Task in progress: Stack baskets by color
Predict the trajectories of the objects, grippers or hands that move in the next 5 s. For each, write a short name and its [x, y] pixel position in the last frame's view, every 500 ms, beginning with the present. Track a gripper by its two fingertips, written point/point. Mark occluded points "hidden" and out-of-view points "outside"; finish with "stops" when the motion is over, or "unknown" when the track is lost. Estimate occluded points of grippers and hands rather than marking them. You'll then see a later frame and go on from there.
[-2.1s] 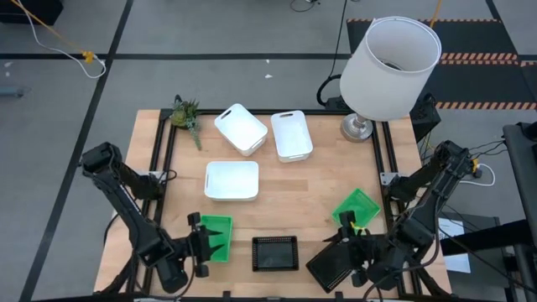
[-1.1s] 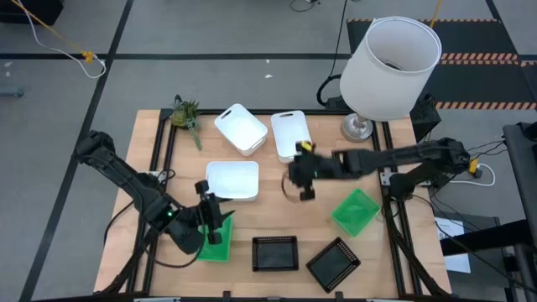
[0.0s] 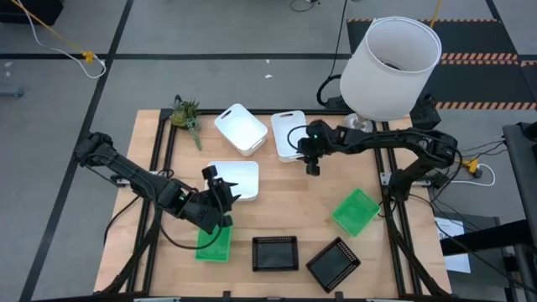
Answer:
white plastic basket: [292, 136] [289, 140] [286, 145] [284, 149] [280, 155] [277, 157] [275, 157] [272, 156] [262, 158] [242, 162] [229, 168]
robot's left gripper: [238, 184]/[241, 194] [239, 183]/[241, 193] [246, 182]/[247, 192] [261, 174]/[260, 184] [269, 168]/[268, 178] [264, 166]/[259, 177] [268, 170]/[264, 176] [262, 170]/[261, 171] [257, 170]/[257, 171] [244, 178]/[244, 178] [233, 189]/[233, 189]
robot's right gripper: [295, 157]/[295, 152] [298, 153]/[298, 152] [298, 163]/[298, 162] [297, 174]/[297, 174] [296, 178]/[295, 178] [292, 180]/[292, 180] [293, 180]/[293, 180] [292, 180]/[291, 178] [287, 179]/[285, 168] [301, 167]/[302, 152] [310, 163]/[311, 150]

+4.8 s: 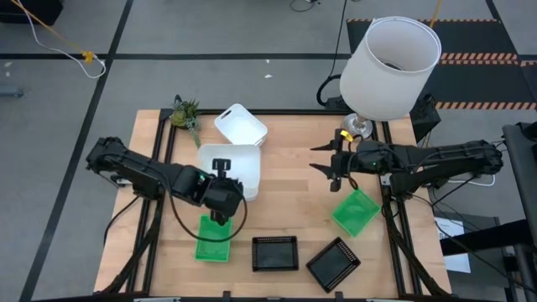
white plastic basket: [229, 165] [229, 171] [231, 173] [230, 173] [230, 175] stops
robot's left gripper: [236, 187]/[236, 187] [234, 192]/[234, 192] [236, 192]/[236, 192] [235, 192]/[235, 193] [235, 192]/[234, 193] [230, 192]/[230, 194] [233, 186]/[232, 195] [236, 161]/[235, 170] [228, 134]/[226, 141] [232, 129]/[228, 136] [233, 135]/[229, 141]

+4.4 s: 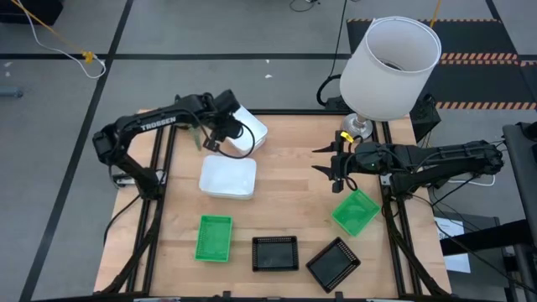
white plastic basket: [241, 129] [241, 129] [241, 129] [243, 128] [239, 125] [231, 119] [222, 112] [219, 135] [215, 158] [215, 167] [216, 167]
robot's left gripper: [231, 129]/[227, 136] [232, 134]/[228, 141] [233, 137]/[229, 143] [234, 136]/[231, 142] [232, 140]/[232, 140] [231, 132]/[231, 132] [223, 132]/[223, 132] [215, 160]/[215, 160] [216, 188]/[216, 189] stops

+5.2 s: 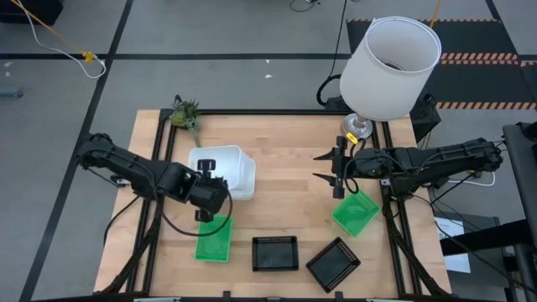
white plastic basket: [216, 167] [218, 165] [220, 169] [222, 170] [224, 172] [227, 175] stops
robot's left gripper: [220, 190]/[220, 190] [221, 187]/[221, 188] [222, 189]/[222, 190] [222, 188]/[222, 190] [222, 188]/[222, 190] [225, 184]/[225, 191] [232, 186]/[233, 191] [236, 193]/[236, 198] [249, 198]/[250, 204] [250, 196]/[250, 202] [251, 187]/[252, 194]
robot's right gripper: [312, 173]/[313, 160] [312, 173]/[313, 160] [312, 173]/[313, 160] [312, 173]/[313, 160] [312, 173]/[313, 160] [312, 173]/[313, 160] [312, 181]/[312, 168] [323, 223]/[319, 210] [340, 265]/[334, 252] [348, 284]/[343, 271] [347, 281]/[344, 274]

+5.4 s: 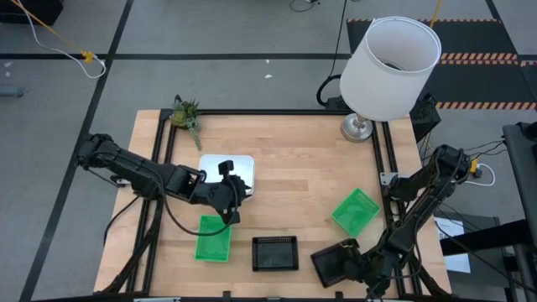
black mesh basket: [336, 263] [334, 266] [326, 262] [306, 256] [288, 252] [275, 252] [270, 251] [274, 256] [273, 255] [272, 254] [270, 252]
robot's left gripper: [251, 188]/[252, 194] [251, 188]/[252, 194] [251, 188]/[252, 194] [251, 188]/[252, 194] [250, 188]/[251, 194] [249, 187]/[250, 193] [249, 186]/[251, 192] [254, 200]/[256, 206] [269, 244]/[267, 261] [275, 259]/[273, 278] [267, 258]/[267, 271]
robot's right gripper: [348, 280]/[348, 279] [349, 276]/[349, 276] [342, 268]/[342, 268] [329, 259]/[329, 259] [304, 259]/[304, 259] [288, 264]/[288, 264] [283, 263]/[283, 263] [286, 267]/[286, 267] [285, 264]/[285, 264] stops

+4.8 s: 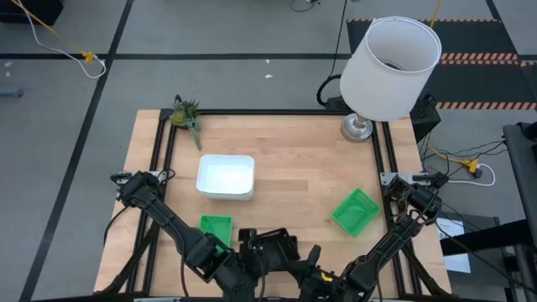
robot's left gripper: [267, 258]/[267, 271] [268, 262]/[269, 275] [269, 264]/[269, 273] [269, 269]/[269, 270] [265, 276]/[265, 276] [270, 272]/[270, 273] [268, 270]/[268, 270] [269, 266]/[269, 268] [268, 265]/[268, 270] [268, 263]/[268, 273] [272, 265]/[272, 276]
robot's right gripper: [283, 262]/[283, 262] [282, 261]/[282, 261] [281, 260]/[281, 260] [284, 268]/[285, 263] [308, 284]/[309, 271] [324, 259]/[326, 247] [329, 252]/[329, 239] stops

